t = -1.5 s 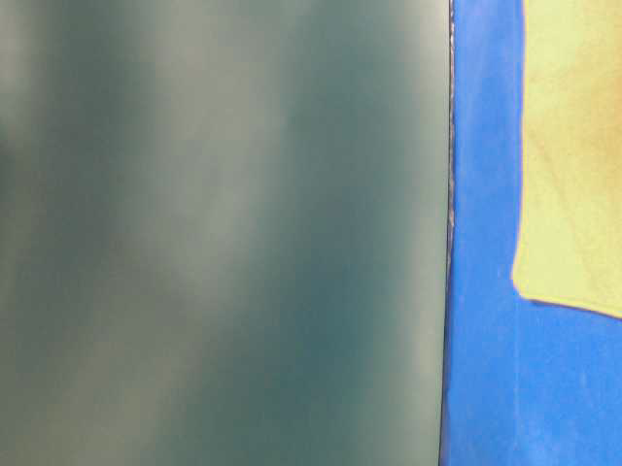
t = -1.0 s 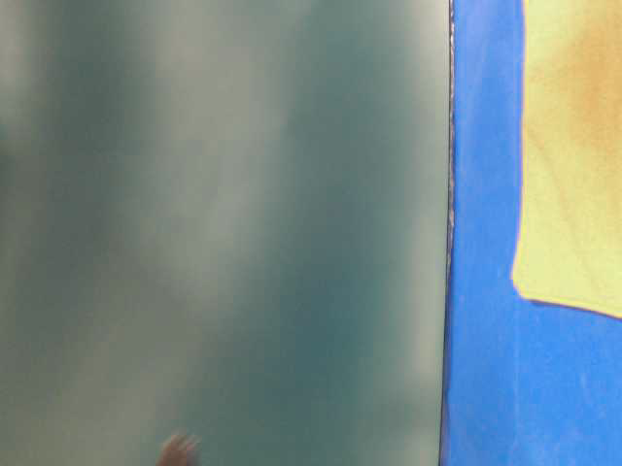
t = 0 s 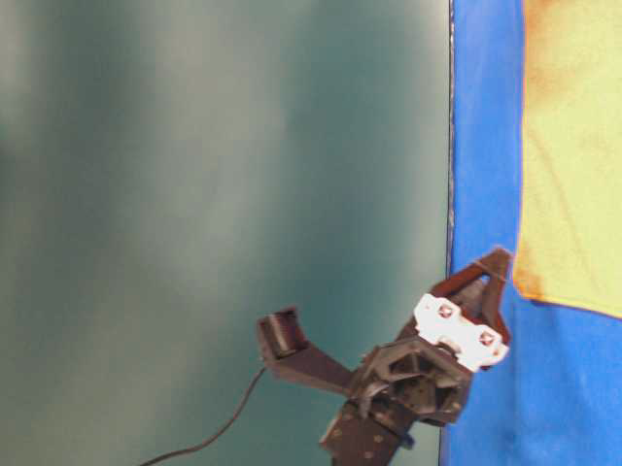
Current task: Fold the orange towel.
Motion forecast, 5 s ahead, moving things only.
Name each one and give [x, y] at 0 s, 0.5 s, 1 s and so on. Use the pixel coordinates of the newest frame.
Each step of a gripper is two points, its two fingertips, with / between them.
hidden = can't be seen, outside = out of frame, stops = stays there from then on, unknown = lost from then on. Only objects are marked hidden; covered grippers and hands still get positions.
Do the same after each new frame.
orange towel: [578, 150] [573, 152] [567, 153] [571, 148] [590, 134] [609, 122] [620, 150] [620, 150] [620, 150] [620, 146] [620, 141]
left gripper: [500, 249]/[509, 254] [500, 254]/[509, 260] [501, 260]/[509, 266] [521, 264]/[528, 270] [569, 267]/[575, 271] [616, 270]/[620, 274] [620, 303]/[620, 316] [620, 294]/[620, 353] [539, 259]/[584, 274] [551, 257]/[590, 263] [586, 262]/[605, 268]

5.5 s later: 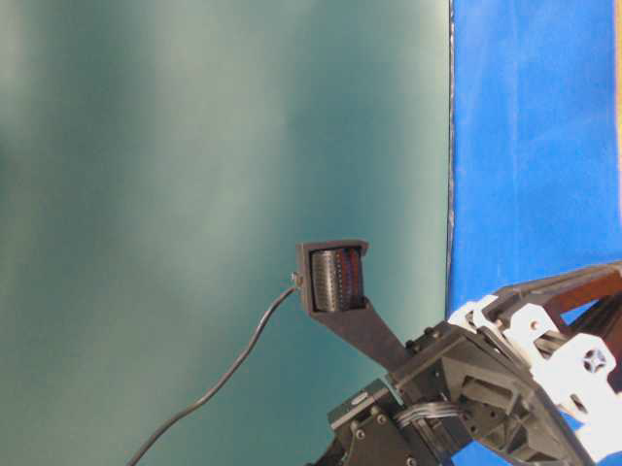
orange towel: [620, 136] [567, 170] [510, 175] [500, 166] [503, 154] [505, 142] [513, 54] [541, 102] [562, 160] [567, 182] [571, 193]
left gripper: [620, 267]/[620, 274] [506, 279]/[511, 286] [401, 283]/[409, 292] [382, 232]/[392, 242] [385, 167]/[396, 176] [389, 102]/[401, 111] [393, 19]/[411, 21] [514, 96]/[529, 100] [603, 174]/[619, 182] [571, 202]/[618, 214] [498, 288]/[568, 317]
right gripper: outside outside outside outside outside [332, 197]/[338, 194] [361, 67]/[367, 64] [389, 137]/[395, 134] [411, 219]/[418, 214] [419, 220]/[427, 215] [392, 186]/[401, 181]

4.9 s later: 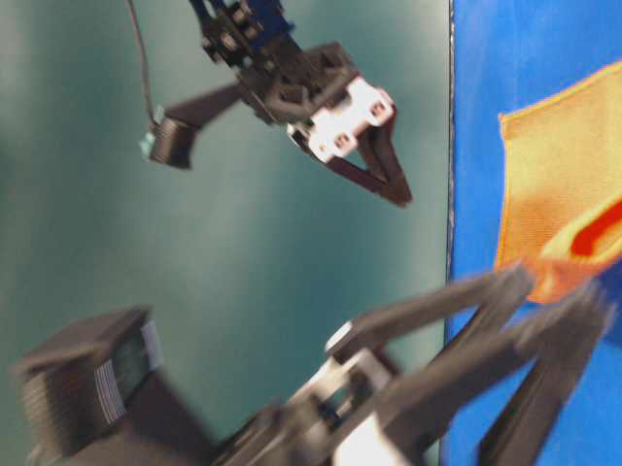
orange towel: [571, 192] [571, 194] [571, 194] [571, 194] [571, 194] [571, 194] [571, 194] [552, 191] [527, 187] [517, 181] [556, 170]
left gripper: [525, 272]/[605, 299] [370, 366]/[393, 402] [338, 419]/[347, 449] [370, 371]/[379, 388] [419, 313]/[427, 321] [463, 296]/[470, 303] [506, 280]/[512, 285] [475, 274]/[482, 279] [422, 272]/[429, 277] [410, 270]/[418, 277] [516, 279]/[526, 286]
right gripper: [402, 206]/[410, 201] [342, 94]/[355, 86] [330, 42]/[344, 35] [358, 64]/[368, 59] [407, 101]/[415, 96] [458, 117]/[465, 112] [509, 133]/[515, 128] [482, 132]/[488, 127] [431, 126]/[438, 122] [420, 97]/[428, 92] [495, 54]/[504, 48]

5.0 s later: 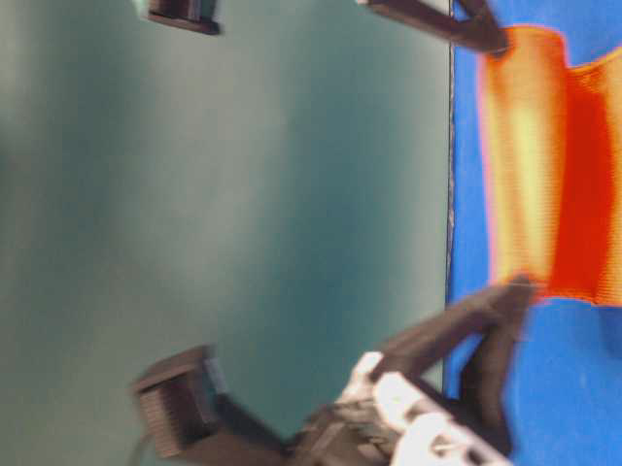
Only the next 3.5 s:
orange towel: [558, 170] [578, 170] [599, 170] stops
left gripper: [520, 280]/[530, 286] [570, 288]/[575, 328] [620, 296]/[620, 369] [427, 390]/[437, 419] outside outside outside outside
right gripper: [498, 52]/[506, 47] [559, 43]/[563, 31] [620, 34]/[620, 15] [413, 11]/[417, 4] outside outside outside outside

